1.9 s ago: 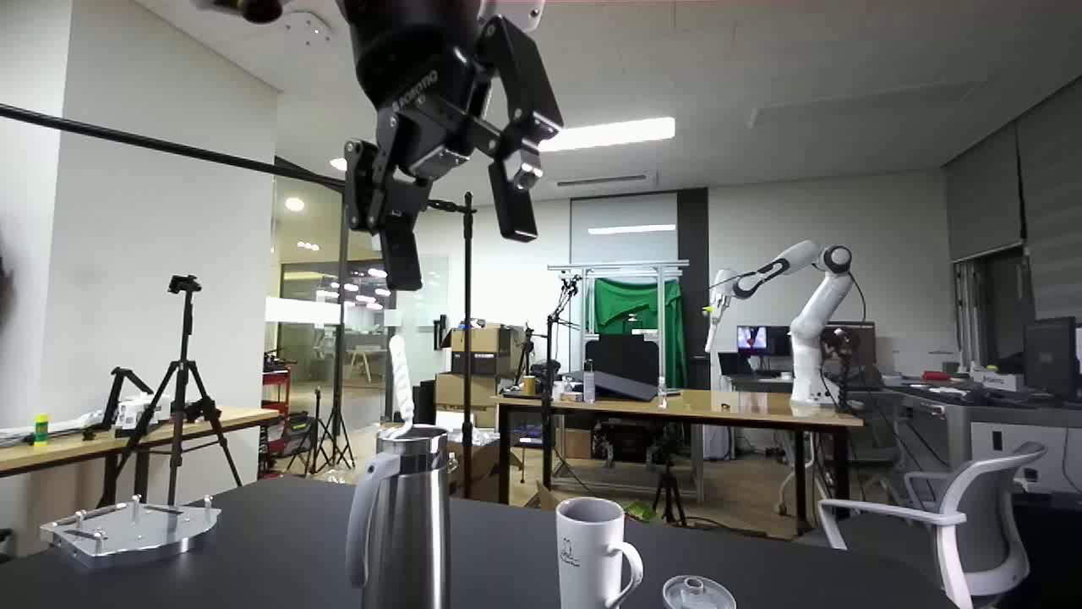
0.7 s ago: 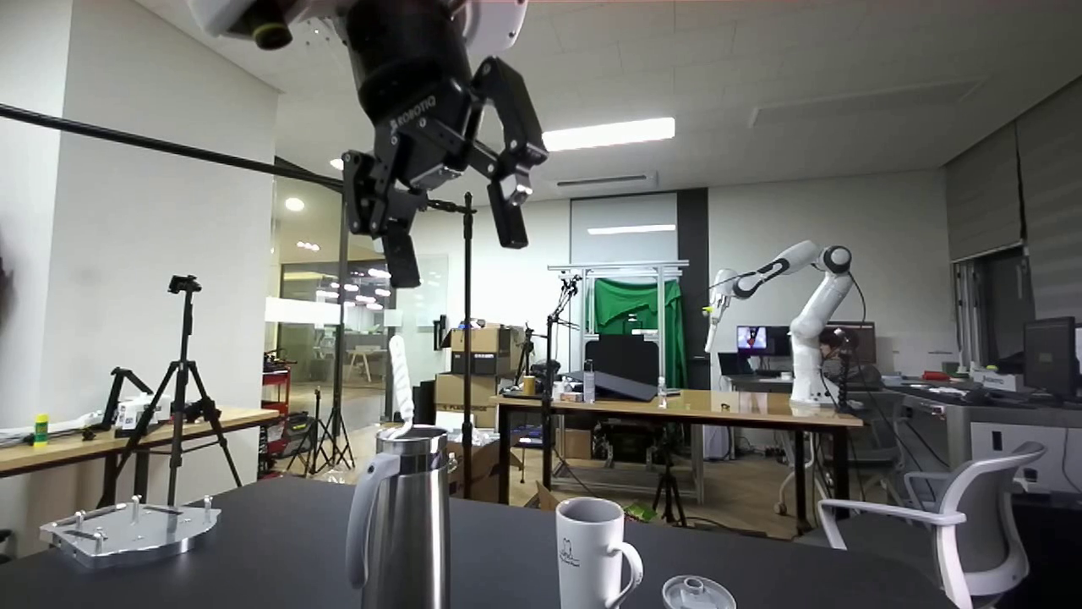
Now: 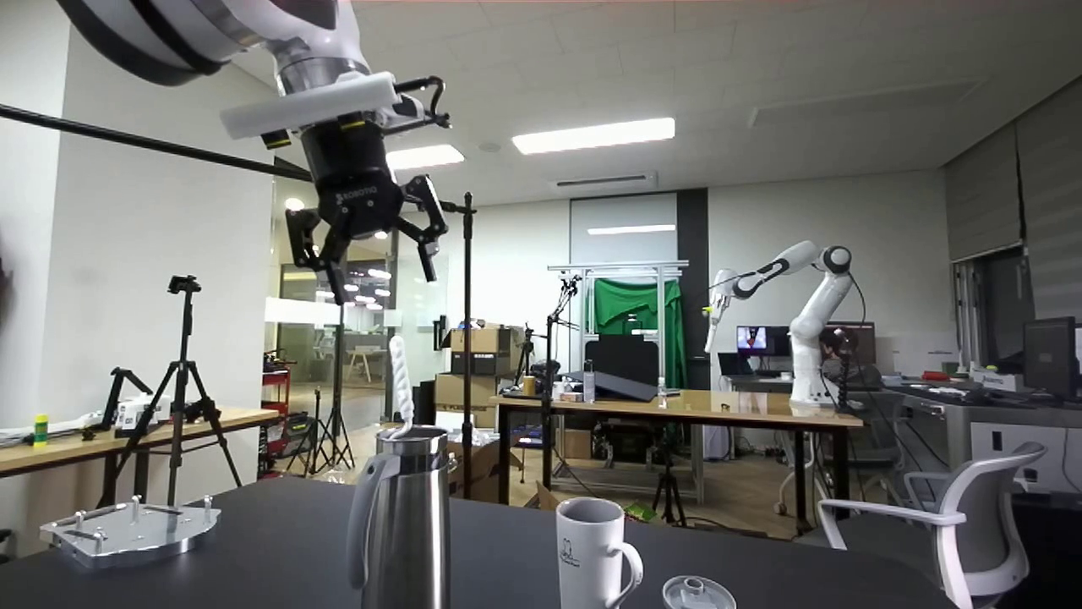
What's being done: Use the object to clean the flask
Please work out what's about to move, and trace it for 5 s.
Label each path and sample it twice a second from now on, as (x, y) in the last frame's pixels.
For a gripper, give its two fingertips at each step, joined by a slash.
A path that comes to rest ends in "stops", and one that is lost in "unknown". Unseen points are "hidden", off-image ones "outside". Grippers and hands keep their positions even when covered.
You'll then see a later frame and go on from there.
gripper: (429, 281)/(349, 302) (438, 290)/(360, 307) (435, 292)/(358, 308) (426, 331)/(361, 343) (425, 362)/(382, 371) (434, 364)/(417, 365) (434, 351)/(433, 351) (447, 346)/(418, 345) (440, 356)/(381, 360) (420, 386)/(378, 388) (417, 389)/(405, 391)

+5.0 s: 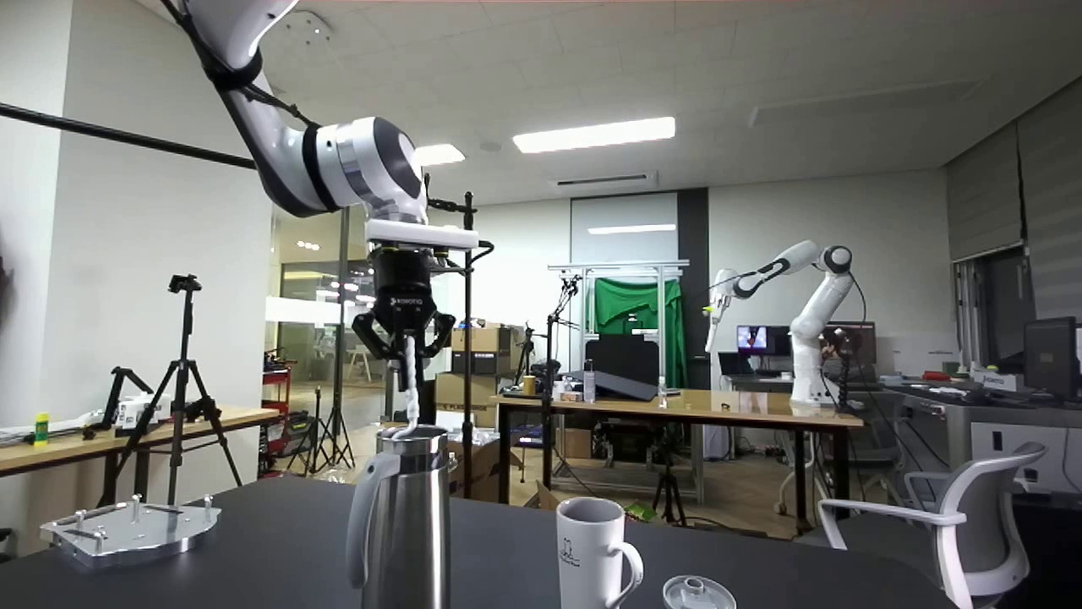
white bottle brush: (409, 467) (417, 463) (415, 461) (413, 461) (419, 442) (424, 423) (432, 405) (426, 459) (426, 469) (434, 416) (440, 420)
stainless steel flask: (402, 535) (402, 535) (402, 535) (404, 534) (411, 534) (419, 533) (435, 531) (435, 531) (435, 531) (440, 530) (444, 529)
gripper: (417, 389)/(405, 391) (435, 383)/(423, 385) (429, 377)/(416, 378) (420, 391)/(407, 393) (419, 393)/(406, 395) (429, 368)/(416, 371) (438, 312)/(425, 315) (424, 382)/(411, 384) (420, 396)/(407, 399) (435, 333)/(424, 335) (445, 309)/(434, 312)

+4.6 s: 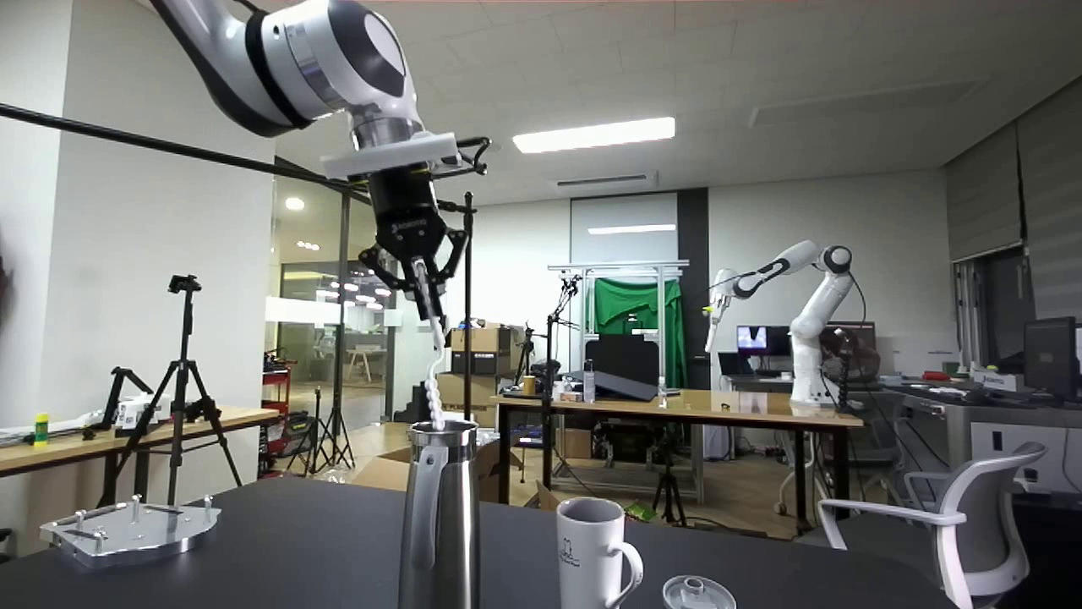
white bottle brush: (436, 404) (440, 424) (445, 444) (451, 455) (465, 430) (467, 455) (466, 462) (466, 463) (465, 464) (465, 449) (465, 435)
stainless steel flask: (441, 529) (444, 528) (447, 527) (453, 525) (469, 520) stops
gripper: (439, 317)/(427, 320) (444, 321)/(433, 324) (441, 389)/(429, 391) (456, 365)/(444, 368) (471, 338)/(461, 340) (470, 391)/(459, 392) (479, 383)/(467, 384) (475, 352)/(464, 354) (471, 390)/(460, 391) (473, 376)/(462, 377) (476, 349)/(465, 350)

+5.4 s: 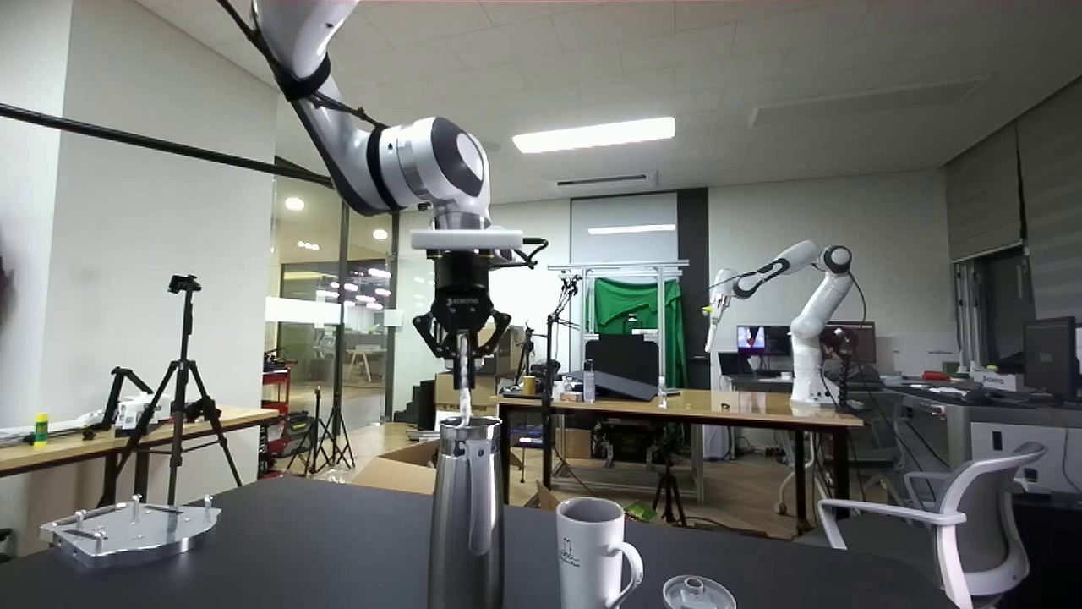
white bottle brush: (465, 462) (465, 452) (467, 408) (467, 450) (468, 454) (471, 424) (471, 417) (470, 423) (470, 432) (471, 444) (472, 449)
gripper: (471, 389)/(459, 390) (473, 378)/(462, 379) (480, 328)/(469, 329) (478, 365)/(466, 366) (476, 383)/(465, 384) (482, 337)/(471, 338) (478, 370)/(467, 371) (478, 378)/(467, 379) (483, 310)/(473, 312) (479, 339)/(468, 340) (477, 379)/(466, 380)

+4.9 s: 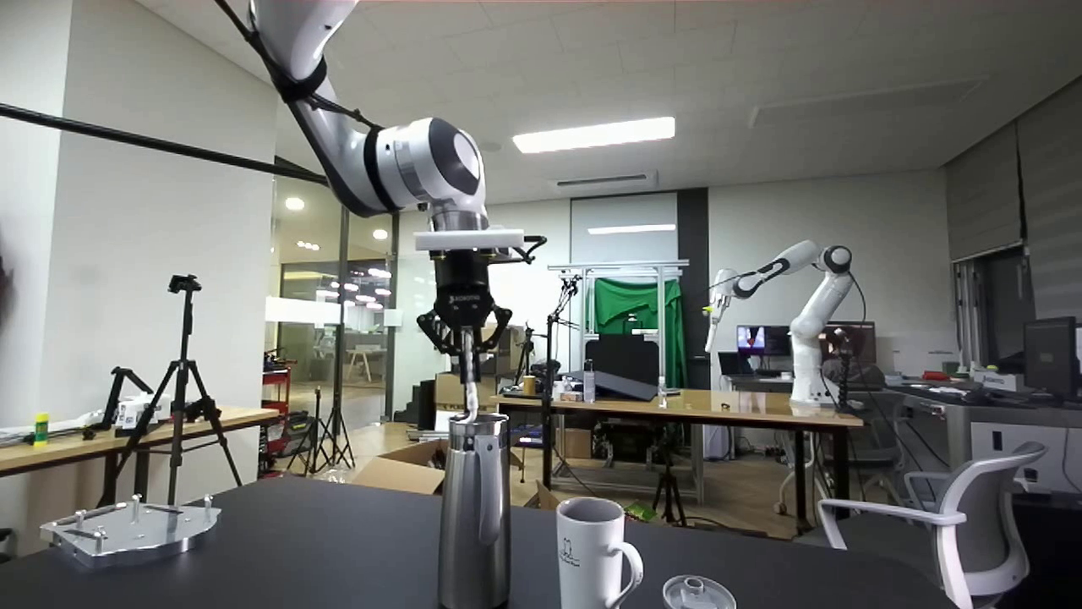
white bottle brush: (472, 453) (476, 417) (473, 423) (474, 450) (477, 401) (472, 426) (472, 416) (473, 402) (472, 409) (467, 451) (469, 421)
gripper: (476, 383)/(465, 384) (483, 320)/(473, 321) (480, 347)/(470, 348) (477, 380)/(466, 382) (478, 322)/(468, 324) (475, 347)/(465, 348) (469, 377)/(459, 379) (473, 308)/(463, 310) (468, 335)/(458, 337) (464, 379)/(454, 381) (473, 316)/(463, 319)

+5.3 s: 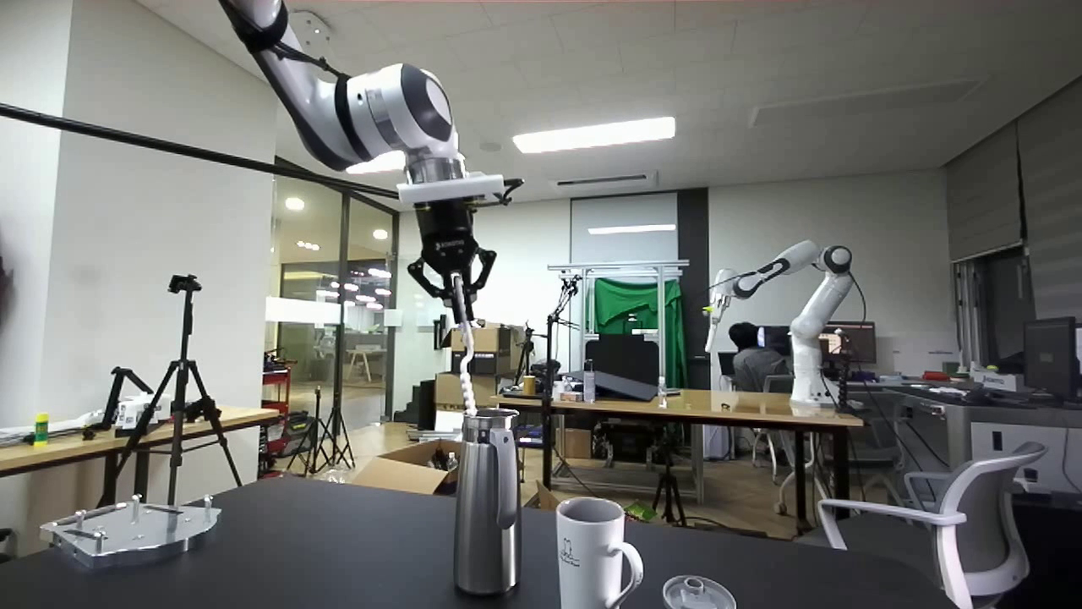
white bottle brush: (470, 401) (474, 395) (477, 390) (478, 396) (468, 448) (475, 405) (480, 386) (473, 436) (476, 413) (476, 403) (470, 430)
gripper: (470, 321)/(460, 323) (466, 388)/(455, 389) (475, 338)/(465, 340) (476, 312)/(466, 314) (461, 381)/(451, 383) (468, 322)/(458, 324) (470, 297)/(460, 299) (460, 371)/(451, 373) (468, 335)/(458, 338) (473, 308)/(463, 310) (468, 372)/(458, 374)

